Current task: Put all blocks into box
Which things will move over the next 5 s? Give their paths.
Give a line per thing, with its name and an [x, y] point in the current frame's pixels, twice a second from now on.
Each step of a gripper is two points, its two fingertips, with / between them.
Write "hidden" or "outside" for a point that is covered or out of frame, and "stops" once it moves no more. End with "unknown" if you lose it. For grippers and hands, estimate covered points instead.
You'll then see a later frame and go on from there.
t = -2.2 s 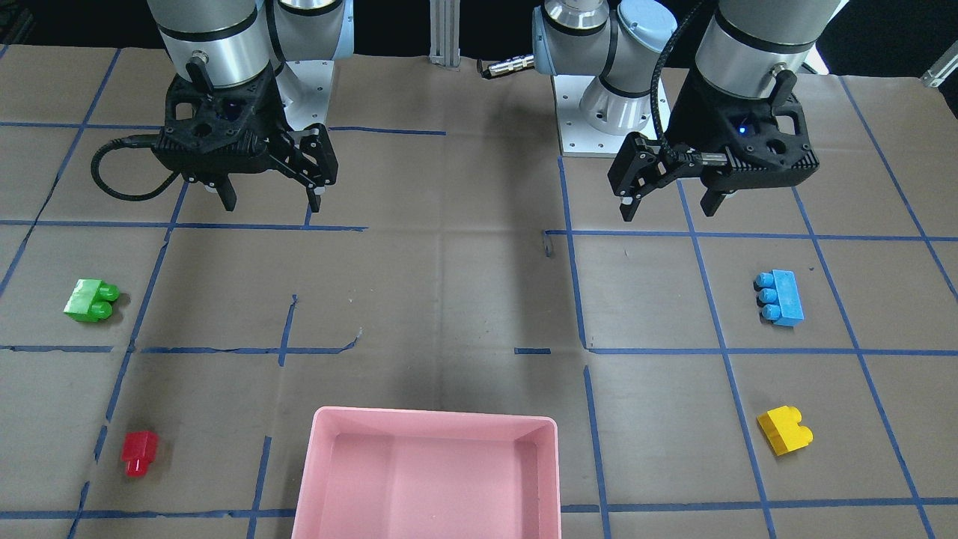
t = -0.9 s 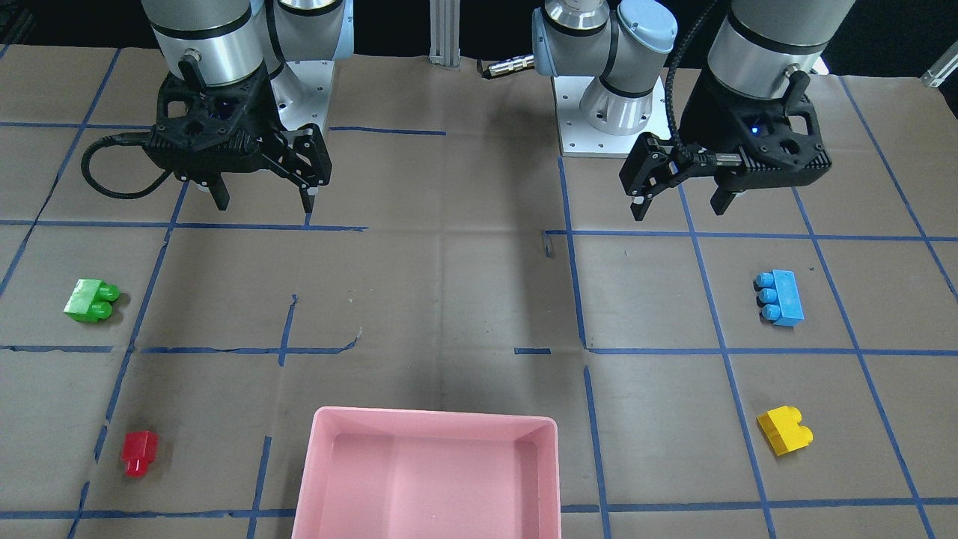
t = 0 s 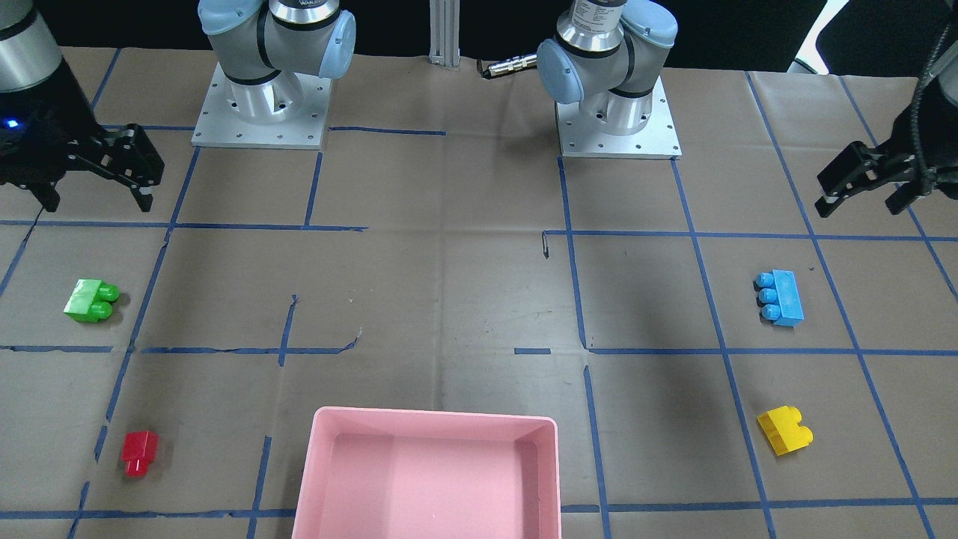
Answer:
green block: [91, 301] [91, 301] [91, 301] [91, 301] [91, 301] [91, 301] [91, 301] [90, 302] [86, 301] [62, 288] [39, 275]
blue block: [778, 296] [778, 296] [778, 296] [778, 296] [778, 296] [778, 296] [779, 297] [780, 298] [785, 298] [832, 285] [878, 272]
robot's left gripper: [881, 211]/[816, 214] [931, 199]/[869, 192] [899, 239]/[844, 230] [858, 279]/[806, 270] [826, 291]/[778, 283] [805, 299]/[759, 291] [806, 314]/[759, 306] [799, 313]/[755, 305] [791, 312]/[760, 306] [814, 309]/[781, 304] [888, 288]/[849, 282]
robot's right gripper: [147, 207]/[61, 207] [94, 219]/[14, 217] [95, 237]/[25, 233] [95, 253]/[31, 246] [87, 274]/[29, 270] [100, 289]/[45, 285] [110, 297]/[57, 294] [115, 298]/[63, 294] [117, 299]/[69, 295] [108, 296]/[74, 295] [72, 271]/[32, 271]

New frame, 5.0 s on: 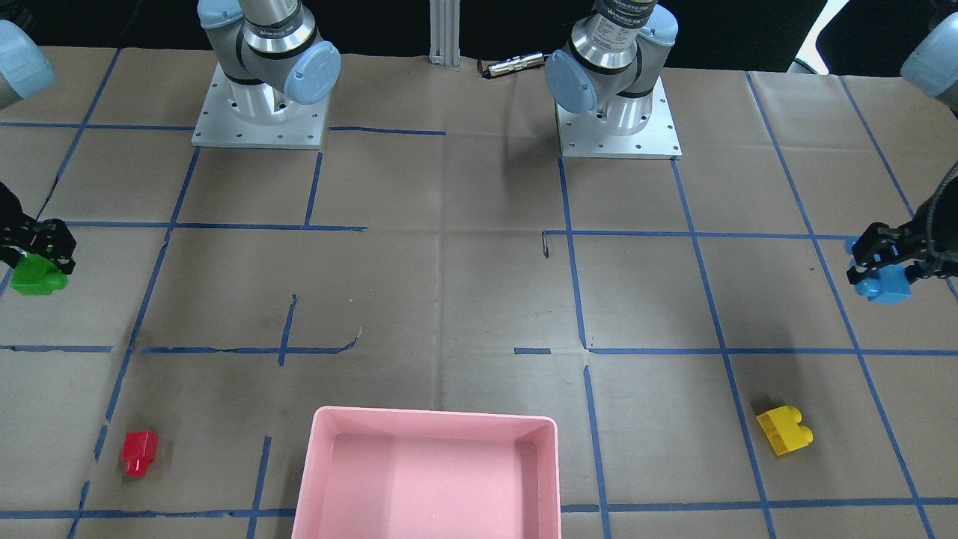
green block: [37, 274] [154, 333] [270, 392] [341, 445] [382, 494] [388, 500] stops
blue block: [879, 271] [846, 315] [813, 358] [743, 402] [649, 445] [585, 465] [525, 482] [473, 497] [473, 501] stops
robot's left gripper: [886, 288]/[847, 282] [906, 310]/[864, 305] [857, 367]/[810, 366] [748, 430]/[699, 434] [662, 467]/[613, 473] [643, 472]/[595, 479] [553, 491]/[505, 500] [500, 519]/[456, 529] [509, 516]/[443, 531] [625, 479]/[549, 503] [828, 410]/[759, 428]
robot's right gripper: [73, 271]/[32, 271] [154, 292]/[111, 308] [295, 350]/[259, 385] [386, 424]/[354, 468] [407, 418]/[360, 486] [329, 403]/[272, 464] [180, 354]/[104, 383] [144, 367]/[73, 367] [161, 417]/[96, 417] [175, 439]/[115, 440] [171, 436]/[133, 436]

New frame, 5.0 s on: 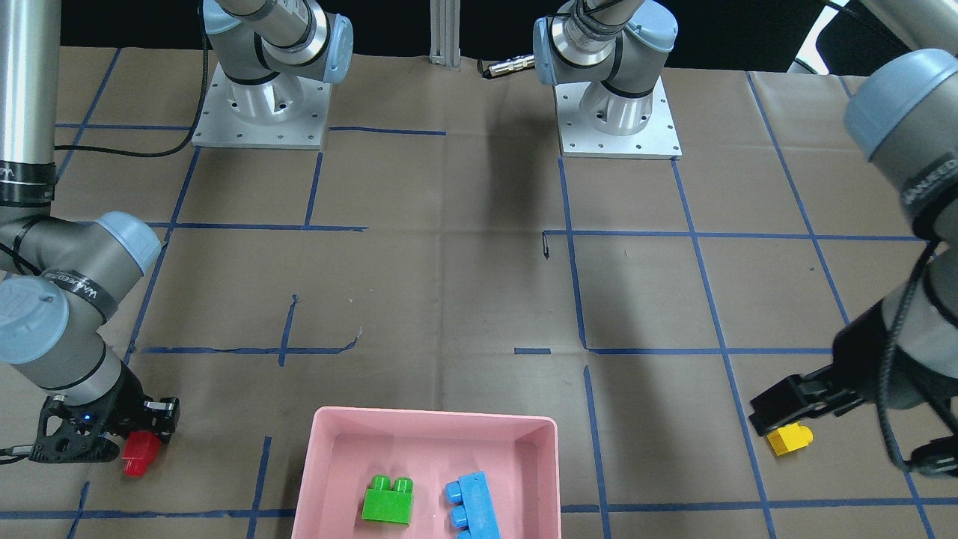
red block: [139, 452] [155, 435] [171, 419] [264, 449] [409, 513] hidden hidden hidden hidden hidden hidden
yellow block: [784, 430] [784, 430] [784, 430] [784, 430] [784, 430] [784, 430] [827, 409] [859, 389] [738, 412] [618, 435] [540, 449]
robot's left gripper: [826, 411]/[756, 429] [923, 381]/[865, 394] [874, 400]/[825, 416] [829, 411]/[784, 426] [814, 417]/[770, 432] [801, 420]/[766, 431] [823, 421]/[792, 429] [889, 374]/[851, 377] [834, 349]/[785, 343] [646, 389]/[594, 378] [551, 476]/[502, 465]
robot's right gripper: [171, 436]/[133, 437] [157, 433]/[134, 434] [157, 405]/[130, 409] [328, 419]/[302, 435] [434, 497]/[411, 520] [454, 484]/[403, 536] [439, 455]/[376, 515] [365, 357]/[292, 401] [330, 205]/[255, 234] [307, 136]/[232, 142] [275, 124]/[198, 122]

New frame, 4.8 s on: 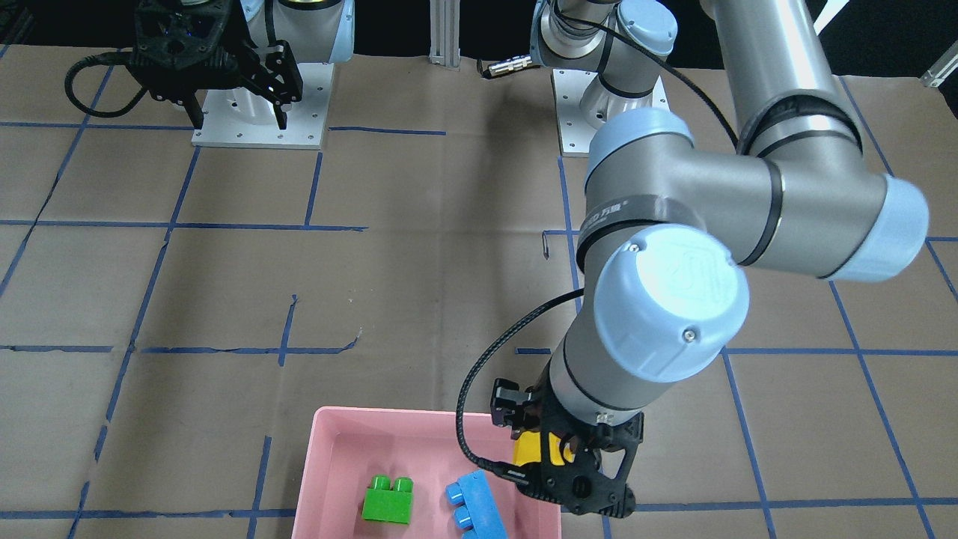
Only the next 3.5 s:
yellow block: [540, 449] hidden hidden hidden hidden [516, 532] stops
robot's left gripper: [573, 441]/[523, 430] [538, 528]/[492, 517] [539, 535]/[482, 523] [575, 497]/[498, 481] [660, 371]/[580, 352] [691, 250]/[617, 230] [686, 217]/[613, 199] [688, 214]/[615, 197]

